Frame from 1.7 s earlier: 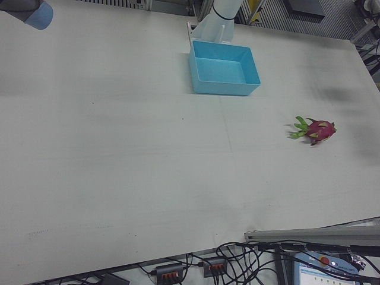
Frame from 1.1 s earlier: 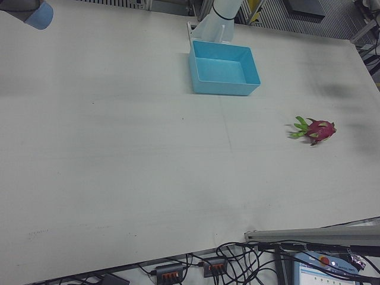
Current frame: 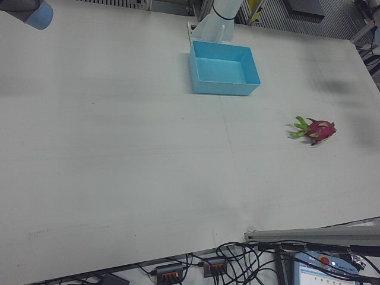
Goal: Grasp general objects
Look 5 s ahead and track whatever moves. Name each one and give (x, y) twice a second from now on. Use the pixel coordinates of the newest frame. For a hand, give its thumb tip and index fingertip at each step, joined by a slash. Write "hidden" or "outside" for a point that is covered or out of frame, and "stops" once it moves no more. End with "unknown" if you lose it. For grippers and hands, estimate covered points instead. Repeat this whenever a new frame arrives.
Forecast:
white five-fingered robot hand: outside outside (365, 116)/(376, 132) (348, 114)/(360, 132) (331, 113)/(345, 132) (322, 113)/(334, 133) (318, 116)/(328, 134) (314, 118)/(322, 136) (310, 117)/(319, 136) (306, 116)/(316, 136) (306, 116)/(316, 136)

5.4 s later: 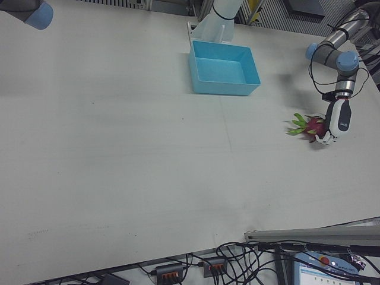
pink dragon fruit: (313, 128) (306, 121) (299, 115) (288, 102) (271, 84) (254, 64) (235, 44) (227, 30) (226, 32) (224, 34) (222, 40)
white five-fingered robot hand: (305, 116)/(316, 135) (303, 111)/(310, 129) (300, 106)/(303, 123) (291, 95)/(289, 110) (277, 79)/(271, 92) (260, 62)/(252, 73) (242, 43)/(232, 52) (235, 30)/(223, 37) (234, 28)/(221, 40) (234, 26)/(219, 43) (237, 28)/(222, 48)

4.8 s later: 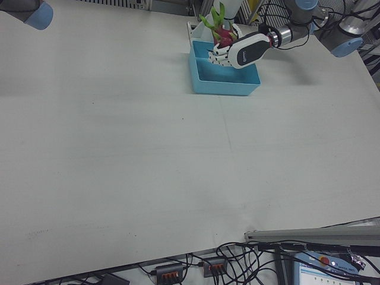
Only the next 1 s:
pink dragon fruit: (223, 35) (220, 48) (217, 61)
white five-fingered robot hand: (233, 25)/(218, 45) (243, 33)/(230, 53) (253, 41)/(242, 62)

